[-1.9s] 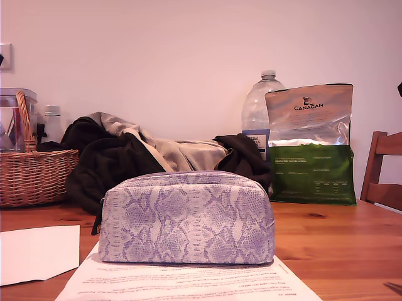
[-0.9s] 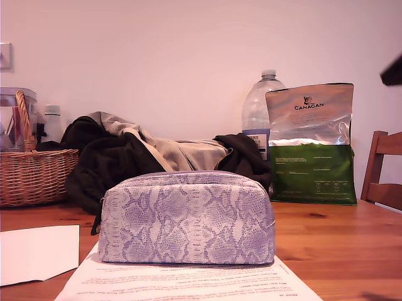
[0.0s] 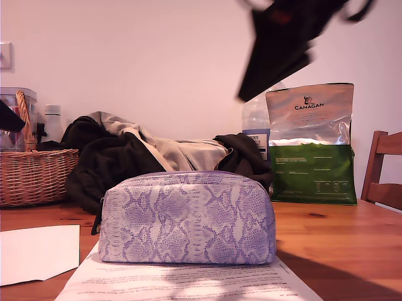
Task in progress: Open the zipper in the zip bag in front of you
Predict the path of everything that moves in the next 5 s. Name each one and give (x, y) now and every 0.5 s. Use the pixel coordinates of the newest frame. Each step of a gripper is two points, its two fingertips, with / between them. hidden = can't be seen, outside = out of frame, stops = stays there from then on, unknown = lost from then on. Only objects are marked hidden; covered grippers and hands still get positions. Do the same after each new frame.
printed paper sheet: (183, 267) (183, 267) (183, 267) (182, 267) (179, 267) (178, 267) (177, 267) (177, 267) (177, 267) (174, 267) (170, 267)
robot's left gripper: (22, 127)/(22, 127) (22, 127)/(22, 127) (23, 126)/(23, 126) (64, 185)/(69, 189) (83, 207)/(89, 214) (92, 213)/(99, 221) (98, 213)/(103, 219) (95, 205)/(100, 210) (103, 222)/(108, 228) (109, 219)/(110, 220) (99, 204)/(100, 205)
robot's right gripper: (235, 103)/(236, 103) (183, 168)/(190, 161) (191, 211)/(196, 202) (190, 208)/(194, 202) (188, 206)/(192, 200) (188, 206)/(191, 200) (188, 206)/(191, 200) (187, 206)/(191, 200) (188, 206)/(191, 200) (187, 205)/(191, 200) (188, 202)/(189, 201)

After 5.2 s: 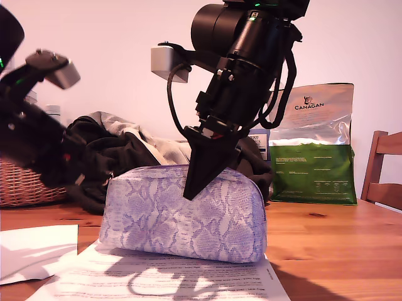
purple snakeskin zip pouch: (185, 213) (186, 212) (183, 208) (177, 203) (178, 207) (177, 210) (168, 209) (159, 209) (156, 210) (156, 212) (153, 213)
printed paper sheet: (168, 267) (169, 267) (165, 266) (159, 265) (165, 264) (171, 263) stops
robot's left gripper: (104, 181)/(105, 182) (130, 176)/(131, 176) (138, 136)/(139, 137) (149, 141)/(150, 141) (154, 141)/(156, 142) (135, 148)/(144, 158) (108, 148)/(113, 159) (105, 129)/(108, 136) (99, 167)/(97, 180) (101, 193)/(100, 201) (98, 197)/(98, 200)
robot's right gripper: (187, 201)/(188, 200) (191, 203)/(191, 202) (189, 199)/(190, 199) (189, 198)/(190, 197) (190, 198)/(190, 198) (190, 198)/(190, 198) (189, 197)/(189, 197) (187, 198)/(187, 197) (173, 197)/(172, 196) (172, 196)/(171, 195) (169, 194)/(170, 181)

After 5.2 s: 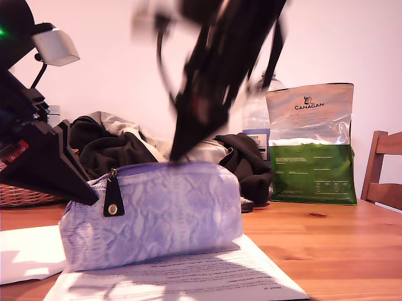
purple snakeskin zip pouch: (152, 214) (163, 195) (175, 176) (184, 163) (188, 158) (188, 157) (188, 159) (190, 159) (183, 182) (176, 193) (168, 193)
robot's left gripper: (98, 198)/(97, 201) (98, 198)/(98, 200) (117, 163)/(118, 163) (125, 149)/(125, 148) (130, 141)/(131, 139) (135, 130)/(136, 128) (140, 120)/(140, 118) (148, 113)/(149, 110) (135, 138)/(136, 137) (127, 147)/(128, 147) (117, 147)/(118, 147)
robot's right gripper: (171, 158)/(175, 148) (141, 73)/(156, 85) (129, 83)/(145, 97) (154, 99)/(167, 109) (145, 102)/(158, 116) (148, 110)/(162, 123) (142, 110)/(156, 123) (148, 119)/(150, 121) (152, 137)/(154, 138) (155, 142)/(156, 142) (183, 159)/(184, 160)

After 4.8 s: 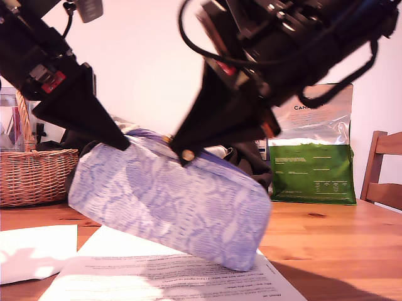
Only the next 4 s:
purple snakeskin zip pouch: (171, 198) (164, 186) (158, 171) (164, 152) (171, 172) (190, 206) (195, 206) (193, 212) (193, 213)
printed paper sheet: (170, 264) (170, 264) (170, 264) (170, 264) (173, 264) (185, 264) (192, 264) stops
robot's left gripper: (122, 147)/(123, 148) (120, 136)/(121, 136) (119, 121)/(120, 120) (122, 108)/(123, 107) (132, 135)/(133, 134) (145, 176)/(146, 175) (146, 181)/(149, 180) (132, 94)/(136, 93) (87, 53)/(87, 53)
robot's right gripper: (168, 150)/(169, 150) (213, 176)/(214, 176) (258, 200)/(259, 200) (262, 226)/(276, 228) (282, 107)/(282, 107) (299, 80)/(299, 80) (294, 75)/(295, 76) (285, 54)/(286, 54) (333, 58)/(334, 58)

